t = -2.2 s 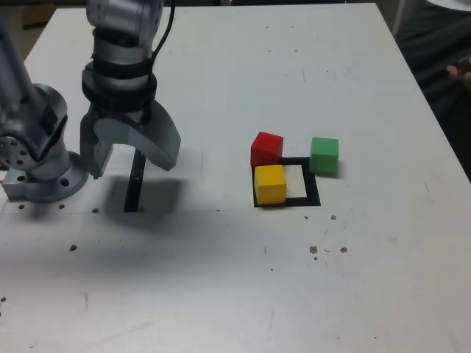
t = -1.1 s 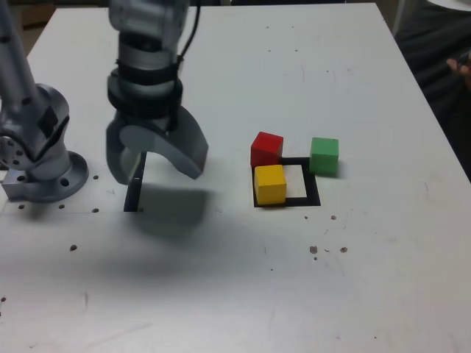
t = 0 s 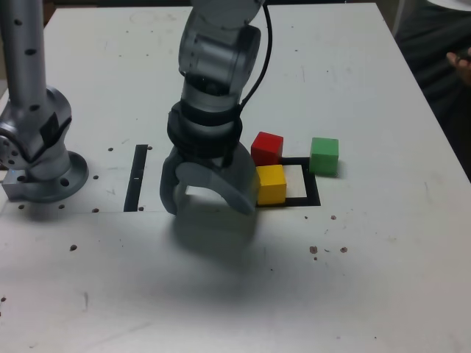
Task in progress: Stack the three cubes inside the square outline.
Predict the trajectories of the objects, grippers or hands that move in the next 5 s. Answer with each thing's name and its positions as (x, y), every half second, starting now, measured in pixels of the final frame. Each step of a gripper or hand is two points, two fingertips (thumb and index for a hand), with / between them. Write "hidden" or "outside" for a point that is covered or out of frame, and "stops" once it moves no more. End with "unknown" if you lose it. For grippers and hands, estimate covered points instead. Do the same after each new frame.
red cube: (266, 151) (266, 151) (266, 151) hidden (272, 147) (274, 141) (274, 139) (274, 139) (274, 139) (273, 138) (268, 137)
yellow cube: (270, 185) (283, 182) (299, 173) (312, 162) (319, 150) (321, 144) stops
green cube: (324, 156) (324, 156) (325, 155) (328, 148) (334, 137) (336, 131) stops
human hand: (447, 54)/(461, 63) (447, 53)/(461, 62) (447, 53)/(461, 61) (448, 52)/(461, 61) (448, 51)/(461, 60) (449, 50)/(462, 60) (452, 50)/(464, 61) (455, 49)/(466, 56) (458, 45)/(468, 45) (457, 49)/(468, 51) (453, 57)/(467, 67)
gripper: (245, 222)/(181, 203) (260, 231)/(196, 210) (287, 221)/(225, 201) (311, 213)/(249, 194) (322, 198)/(262, 182) (326, 189)/(267, 174) (298, 165)/(234, 151) (290, 151)/(230, 130) (289, 156)/(238, 132) (279, 156)/(250, 143) (274, 152)/(253, 143)

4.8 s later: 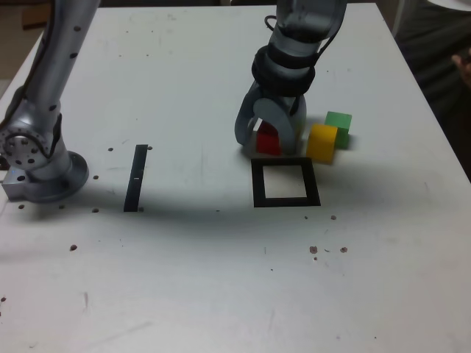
red cube: (270, 138) (264, 136) (264, 142) (274, 159) (276, 166) (279, 174) stops
human hand: (453, 57)/(467, 67) (453, 57)/(467, 68) (453, 62)/(466, 70) (454, 54)/(467, 63) (452, 54)/(465, 61) (450, 54)/(464, 59) (452, 53)/(465, 59) (454, 51)/(466, 57) (454, 51)/(466, 57) (454, 49)/(466, 57) (455, 52)/(467, 61)
gripper: (274, 152)/(253, 143) (276, 153)/(255, 143) (276, 155)/(251, 149) (283, 173)/(257, 169) (288, 185)/(262, 180) (318, 190)/(258, 179) (313, 150)/(251, 137) (338, 155)/(277, 133) (344, 166)/(288, 142) (332, 172)/(292, 154) (318, 162)/(297, 153)

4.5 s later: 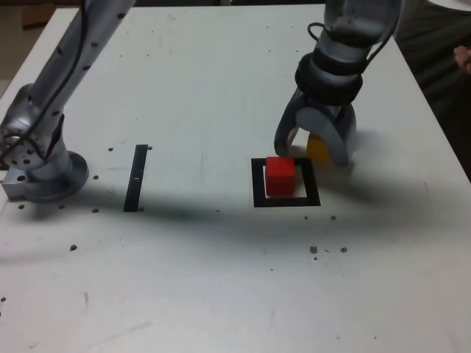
yellow cube: (322, 143) (315, 138) (309, 133) (294, 132) (276, 131) (277, 138) (284, 149) stops
human hand: (454, 49)/(466, 57) (455, 52)/(467, 61) (456, 55)/(468, 65) (455, 59)/(467, 68) (454, 63)/(467, 71) (454, 64)/(467, 72) (453, 68)/(467, 74) stops
gripper: (332, 172)/(292, 154) (318, 162)/(297, 153) (316, 159)/(296, 150) (310, 134)/(287, 126) (284, 150)/(260, 145) (287, 162)/(263, 157) (317, 175)/(267, 165) (324, 175)/(258, 162) (333, 135)/(266, 122) (352, 129)/(292, 108) (362, 143)/(309, 121)

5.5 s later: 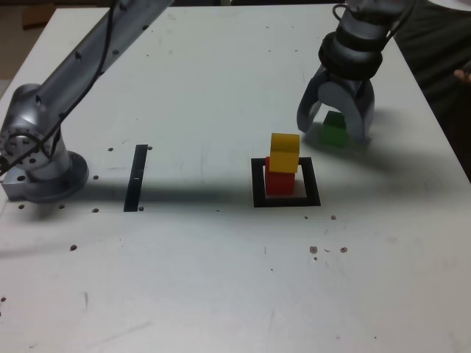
green cube: (336, 129) (328, 128) (325, 113) (311, 109) (295, 109) (281, 109) (280, 115) (283, 124) (287, 131) stops
human hand: (455, 72)/(467, 77) (456, 67)/(468, 74) (460, 63)/(469, 69) (460, 63)/(469, 69) (458, 64)/(469, 72) (456, 65)/(468, 71) (452, 61)/(467, 57) (457, 55)/(469, 65) (459, 70)/(467, 65) (459, 68)/(467, 66) (459, 65)/(468, 67)
gripper: (339, 143)/(315, 131) (336, 138)/(318, 130) (336, 130)/(318, 122) (317, 96)/(296, 91) (296, 111)/(273, 107) (292, 121)/(269, 117) (291, 127)/(268, 122) (296, 136)/(271, 130) (339, 146)/(270, 130) (327, 122)/(256, 109) (248, 108)/(178, 95)

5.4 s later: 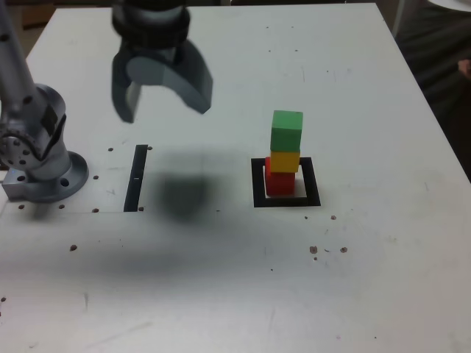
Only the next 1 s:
gripper: (202, 127)/(134, 113) (175, 165)/(109, 152) unknown

